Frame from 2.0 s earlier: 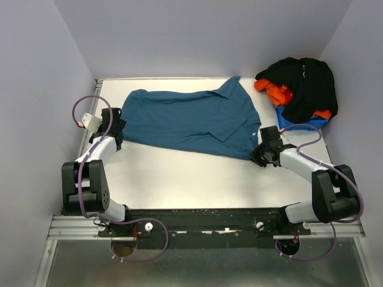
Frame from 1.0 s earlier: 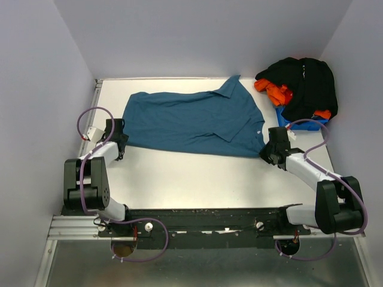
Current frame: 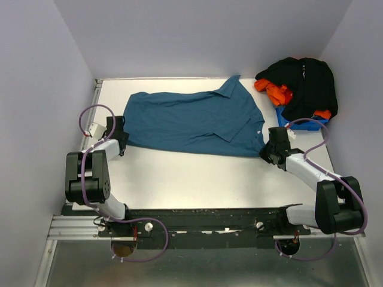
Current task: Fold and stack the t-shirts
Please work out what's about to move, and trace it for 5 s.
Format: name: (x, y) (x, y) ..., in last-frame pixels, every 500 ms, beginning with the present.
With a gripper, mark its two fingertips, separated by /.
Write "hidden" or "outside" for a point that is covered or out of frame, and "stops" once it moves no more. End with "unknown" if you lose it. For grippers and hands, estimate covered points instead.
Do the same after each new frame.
blue t-shirt: (197, 122) (197, 122) (197, 126) (196, 130) (197, 137) (197, 141) stops
robot's left gripper: (119, 145)/(123, 137) (120, 142)/(120, 142) (119, 150)/(119, 150) (115, 143)/(115, 143) (117, 167)/(117, 167) (109, 173)/(116, 155) (107, 140)/(116, 124) (110, 117)/(119, 102) (118, 121)/(128, 108) (132, 110)/(139, 101) (113, 102)/(123, 93)
robot's right gripper: (262, 154)/(262, 154) (262, 153)/(262, 153) (265, 161)/(265, 161) (264, 121)/(264, 121) (268, 171)/(268, 171) (269, 159)/(278, 168) (256, 113)/(265, 119) (247, 99)/(255, 104) (244, 94)/(252, 99) stops

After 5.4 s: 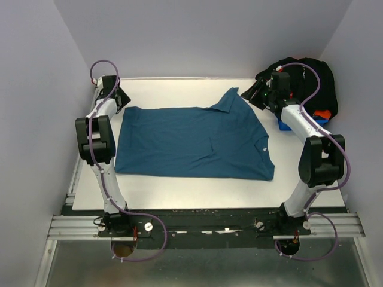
robot's left gripper: (118, 108)/(126, 101) (121, 109)/(129, 104) (123, 110)/(129, 106) (124, 109)/(124, 109) (124, 110)/(124, 110) (125, 109)/(125, 109) stops
robot's right gripper: (242, 96)/(249, 101) (242, 96)/(250, 101) (242, 96)/(250, 101) (241, 91)/(249, 97) (237, 86)/(244, 92) (235, 92)/(241, 98) (229, 88)/(233, 94) (228, 89)/(229, 91) (226, 84)/(229, 88) (225, 83)/(226, 85) (226, 91)/(226, 91)

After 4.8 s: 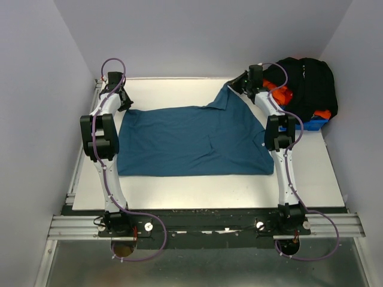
blue t-shirt: (197, 139) (197, 139) (197, 139) (196, 140) (196, 143) (195, 147) (195, 148) stops
robot's left gripper: (127, 108)/(127, 108) (126, 108)/(126, 108) (121, 107)/(121, 107) (119, 110)/(119, 110) (118, 111)/(118, 111) (115, 114)/(115, 114) (115, 118)/(115, 118) (114, 126)/(114, 126) (114, 134)/(114, 134) (110, 140)/(117, 137) (109, 125)/(125, 117)
robot's right gripper: (226, 84)/(226, 84) (229, 90)/(229, 90) (234, 86)/(234, 86) (239, 92)/(239, 92) (245, 99)/(245, 99) (247, 115)/(247, 115) (250, 126)/(250, 126) (250, 146)/(250, 146) (249, 154)/(249, 154) (250, 149)/(250, 149) (248, 149)/(254, 152)

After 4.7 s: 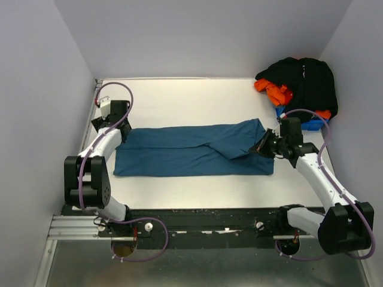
robot's left gripper: (104, 136)/(119, 128) (118, 128)/(130, 123) (114, 130)/(121, 125) (114, 131)/(121, 127) (114, 131)/(121, 127) (115, 128)/(122, 123) (148, 121)/(159, 117) (192, 135)/(204, 137) (207, 144)/(218, 150) (213, 149)/(222, 157) (217, 151)/(226, 159)
robot's right gripper: (250, 150)/(250, 150) (251, 146)/(256, 150) (254, 125)/(258, 127) (255, 123)/(259, 126) (258, 130)/(258, 130) (262, 131)/(265, 133) (253, 142)/(257, 144) (249, 164)/(253, 166) (246, 169)/(246, 169) (242, 147)/(242, 147) (239, 140)/(239, 140)

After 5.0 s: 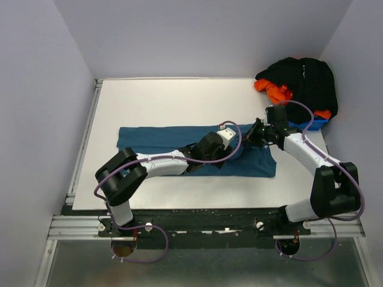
robot's left gripper: (217, 152)/(226, 159) (221, 147)/(231, 153) (227, 150)/(234, 154) (229, 144)/(239, 150) (230, 149)/(231, 150) (230, 147)/(230, 147) (225, 155)/(225, 155) (220, 157)/(220, 157) (215, 160)/(215, 160) (210, 153)/(215, 161) (211, 144)/(213, 145)
robot's right gripper: (239, 140)/(239, 140) (239, 129)/(239, 129) (237, 128)/(237, 128) (237, 128)/(237, 128) (237, 127)/(237, 127) (237, 127)/(237, 127) (240, 136)/(240, 136) (244, 153)/(244, 153) (246, 167)/(246, 167) (248, 161)/(251, 163) (247, 160)/(247, 160)

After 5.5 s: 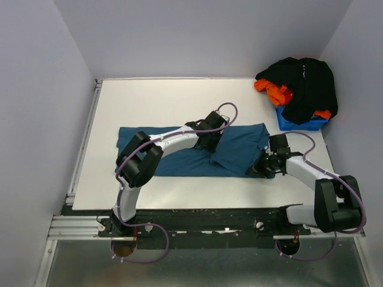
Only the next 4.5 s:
blue t-shirt: (197, 151) (197, 151) (197, 152) (197, 152) (197, 152) (197, 152) (197, 152) (197, 151) (196, 143) (206, 149)
robot's left gripper: (212, 150)/(214, 151) (210, 146)/(214, 147) (218, 156)/(220, 157) (215, 156)/(219, 158) (216, 163)/(219, 164) (208, 152)/(211, 154) (159, 128)/(159, 128) (149, 139)/(149, 139) (159, 146)/(159, 146) (187, 170)/(187, 170)
robot's right gripper: (247, 172)/(247, 172) (247, 161)/(247, 161) (243, 176)/(243, 176) (248, 170)/(248, 170) (247, 167)/(247, 167) (252, 155)/(252, 155) (249, 156)/(249, 156) (244, 159)/(244, 159) (239, 136)/(239, 136) (223, 120)/(223, 120)

